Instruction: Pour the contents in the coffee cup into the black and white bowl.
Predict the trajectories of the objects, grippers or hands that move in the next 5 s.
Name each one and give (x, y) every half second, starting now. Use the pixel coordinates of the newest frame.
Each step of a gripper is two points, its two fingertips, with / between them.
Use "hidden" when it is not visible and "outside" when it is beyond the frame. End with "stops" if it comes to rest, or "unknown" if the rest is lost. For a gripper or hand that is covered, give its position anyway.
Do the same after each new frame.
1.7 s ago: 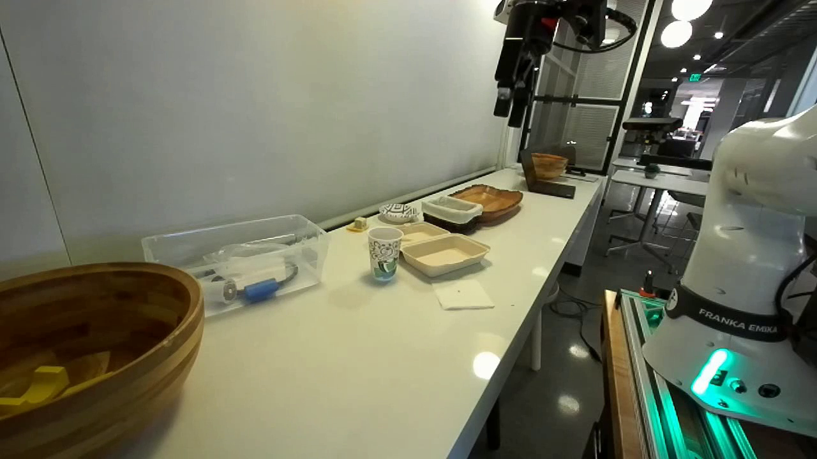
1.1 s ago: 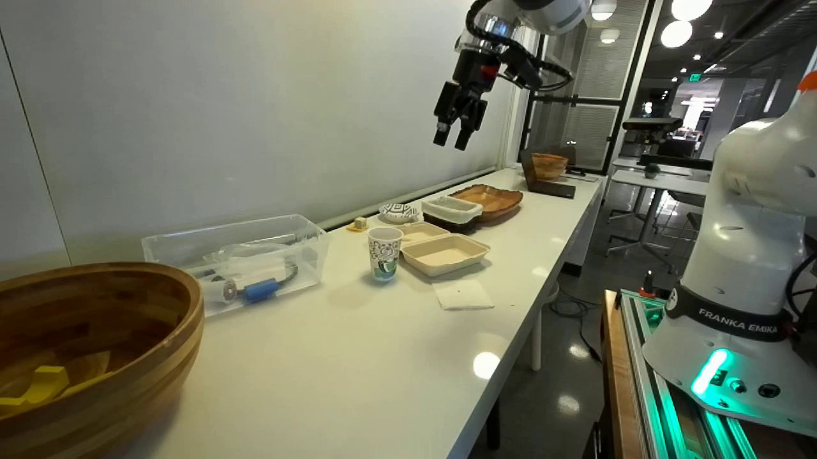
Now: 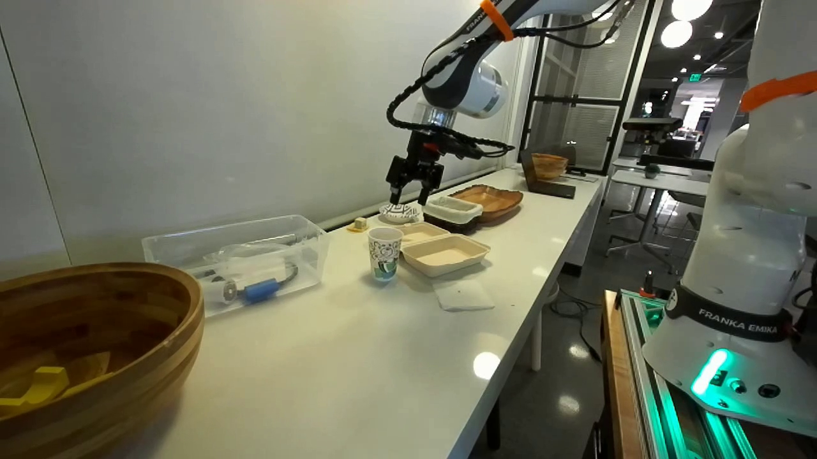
patterned paper coffee cup: (384, 254) (384, 254) (384, 254) (382, 250) (379, 243) (383, 195) (398, 157) (408, 148) (411, 150) hidden hidden
gripper: (420, 204)/(394, 204) (419, 205)/(394, 205) (413, 220)/(391, 222) (397, 234)/(385, 235) (391, 233)/(390, 233) (393, 183)/(392, 183) (411, 135)/(410, 136) (421, 140)/(420, 140) (421, 140)/(420, 140) (407, 147)/(406, 147) (411, 157)/(410, 157)

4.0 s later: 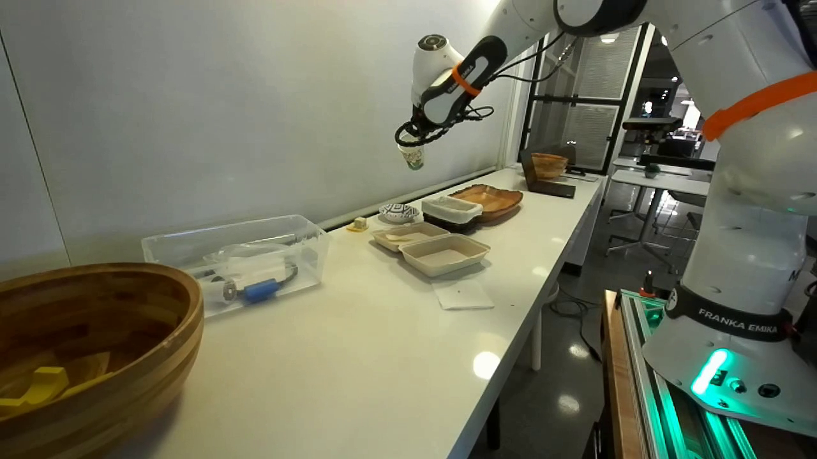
gripper: (421, 140)/(420, 140) (407, 147)/(406, 147) (411, 157)/(410, 157) (409, 158)/(409, 158) (406, 154)/(405, 155) (405, 151)/(404, 152) (404, 149)/(403, 150) stops

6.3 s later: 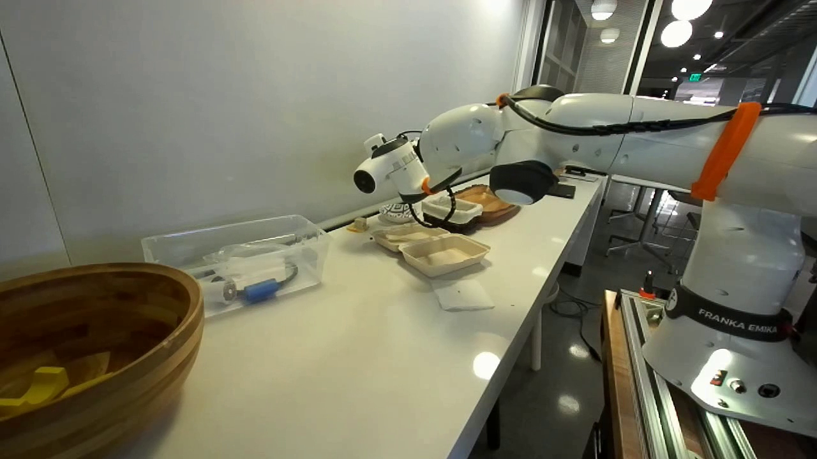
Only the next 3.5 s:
patterned paper coffee cup: hidden hidden hidden (337, 153) (344, 173) (350, 193) (354, 215) (356, 233)
gripper: (405, 144)/(405, 145) (387, 125)/(386, 126) (359, 125)/(359, 125) (343, 137)/(342, 138) (350, 144)/(350, 145) (357, 177)/(356, 177) (361, 201)/(361, 201) (362, 218)/(360, 219)

